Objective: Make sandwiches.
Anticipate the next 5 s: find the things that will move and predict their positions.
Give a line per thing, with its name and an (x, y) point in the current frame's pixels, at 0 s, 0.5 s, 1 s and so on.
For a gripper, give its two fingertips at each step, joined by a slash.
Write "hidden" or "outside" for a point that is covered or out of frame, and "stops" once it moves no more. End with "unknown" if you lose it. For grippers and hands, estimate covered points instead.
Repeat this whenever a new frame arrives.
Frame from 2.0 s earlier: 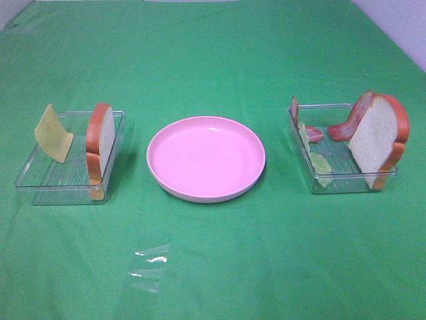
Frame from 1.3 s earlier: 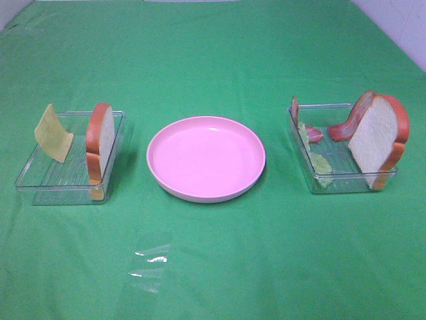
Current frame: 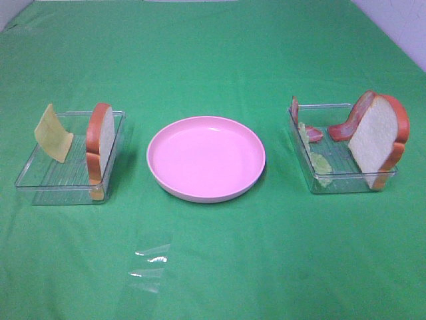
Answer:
white bread slice: (378, 140) (378, 140) (378, 140) (378, 140) (378, 140) (380, 140) (382, 138) (383, 100) (315, 68) (233, 81) (195, 123)
black gripper: outside (393, 89)/(425, 90) (377, 89)/(425, 91) (366, 127)/(417, 128) (379, 132)/(409, 130) (381, 133)/(406, 129) (385, 130)/(406, 125) (387, 91)/(408, 88) (322, 58)/(344, 58) (240, 72)/(262, 75) (200, 114)/(220, 119)

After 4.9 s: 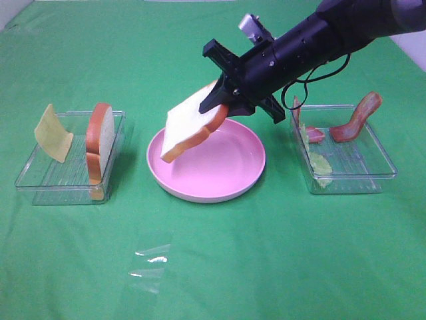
white bread slice: (196, 121) (193, 132) (197, 138) (206, 146) (213, 157) stops
pale green lettuce leaf: (315, 157) (315, 157) (315, 157) (315, 157) (315, 157) (315, 157) (315, 157) (315, 157) (315, 157) (315, 155) (315, 148)
black gripper: (200, 112)/(220, 117) (198, 124)/(218, 130) (200, 129)/(221, 135) (196, 132)/(233, 151) (223, 119)/(267, 129) (276, 115)/(327, 116) (290, 135)/(339, 129) (285, 146)/(332, 140) (293, 149)/(327, 145) (302, 149)/(321, 146) (310, 144)/(320, 142)

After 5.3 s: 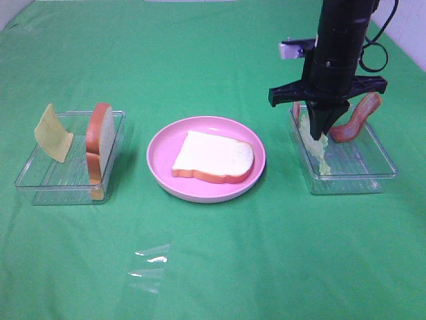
pale green lettuce leaf: (315, 143) (298, 115) (252, 87) (185, 107) (178, 119) (189, 131) (202, 144) (213, 152) stops
black gripper: (315, 140)/(319, 139) (302, 108)/(306, 108) (257, 79)/(260, 81) (188, 96)/(190, 99) (178, 106)/(180, 109) (198, 124)/(200, 126) (218, 140)/(221, 142) (216, 131)/(247, 138) (231, 81)/(278, 87) (315, 50)/(364, 61) (355, 70)/(403, 82)

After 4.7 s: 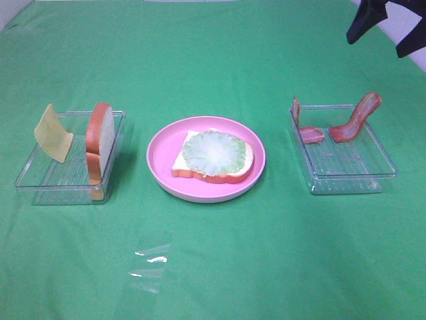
bacon strip: (356, 121) (356, 121) (356, 121) (356, 121) (356, 121) (358, 115) (366, 98) (366, 77) (331, 70) (257, 93) (183, 115)
black gripper: (350, 43)/(399, 57) (358, 84)/(405, 94) (349, 98)/(393, 109) (347, 107)/(384, 116) (352, 110)/(376, 116) (358, 104)/(376, 109) (370, 84)/(379, 87) (374, 58)/(377, 60) (339, 49)/(343, 52) (261, 77)/(264, 80) (182, 104)/(185, 107)

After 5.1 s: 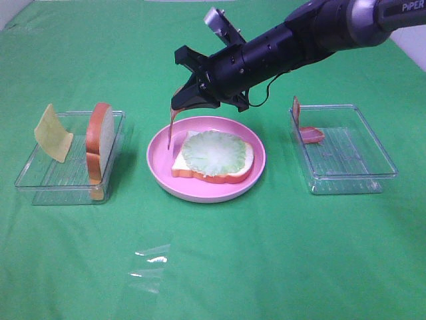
bacon strip: (173, 118) (193, 134) (208, 146) (210, 148) (213, 150) stops
black gripper: (172, 107)/(174, 111) (201, 125)/(204, 128) (227, 133)/(235, 135) (247, 112)/(271, 115) (267, 91)/(307, 95) (279, 83)/(328, 89) (275, 102)/(319, 108) (275, 115)/(310, 121) (280, 115)/(305, 120) (291, 118)/(305, 119) (298, 118)/(302, 119)

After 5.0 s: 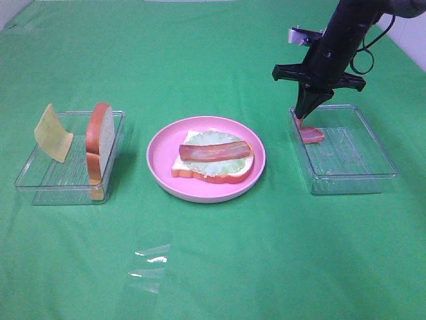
bacon strip: (306, 125) (297, 89) (268, 67) (213, 88) (168, 106) (161, 123) (179, 138) (193, 142) (193, 146) (194, 150) (194, 151)
black gripper: (298, 118)/(302, 119) (299, 71)/(303, 73) (271, 48)/(275, 50) (217, 73)/(220, 76) (170, 93)/(172, 97) (161, 112)/(164, 116) (190, 130)/(194, 132) (218, 123)/(231, 121) (231, 102)/(261, 95) (243, 82)/(291, 69) (345, 63)/(405, 61)

